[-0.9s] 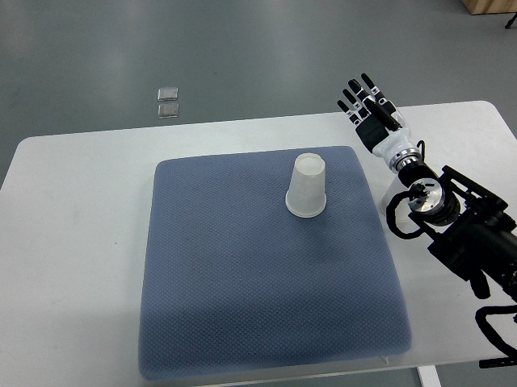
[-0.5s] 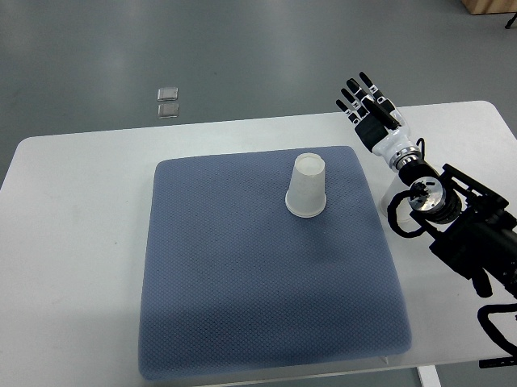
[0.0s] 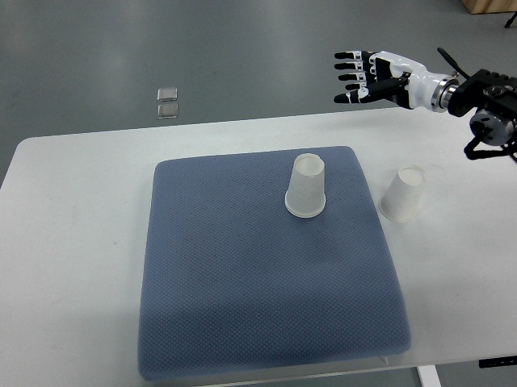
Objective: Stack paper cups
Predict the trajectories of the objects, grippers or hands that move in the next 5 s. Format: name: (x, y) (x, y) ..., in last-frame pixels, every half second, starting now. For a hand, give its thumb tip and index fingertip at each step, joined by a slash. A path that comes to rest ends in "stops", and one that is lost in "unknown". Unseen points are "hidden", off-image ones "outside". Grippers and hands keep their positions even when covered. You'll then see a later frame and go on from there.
white paper cup: (403, 194) (403, 194) (403, 194) (403, 194) (403, 194) (403, 194) (403, 194) (402, 191) (430, 131) (434, 50) (320, 68)
right robot hand: (334, 100)/(335, 56) (430, 146)/(380, 117) (438, 131)/(385, 98) (446, 127)/(391, 90) (434, 177)/(403, 140) (414, 194)/(390, 155) (416, 198)/(395, 166) (413, 192)/(398, 165) (443, 130)/(420, 105) (452, 45)/(418, 21) (331, 64)/(300, 31)

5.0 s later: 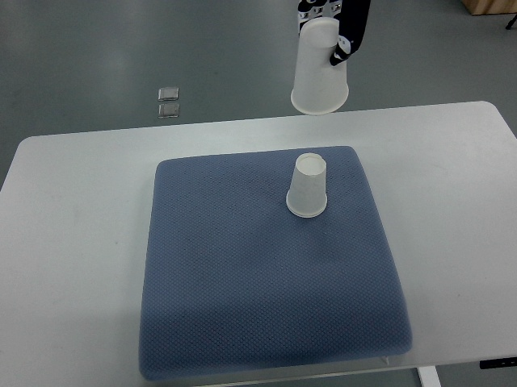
white paper cup: (320, 68) (303, 107) (302, 129) (313, 131) (315, 136) (315, 142) (314, 145) (313, 152) (312, 161) (310, 167) (307, 180)
right robot hand: (331, 64)/(300, 31) (312, 103)/(284, 72) (310, 126)/(284, 96) (322, 129)/(298, 98) (325, 134)/(304, 103) (326, 140)/(305, 110) (326, 144)/(305, 114) (325, 150)/(305, 122) (323, 160)/(305, 132) (322, 168)/(303, 139) (328, 163)/(301, 126)

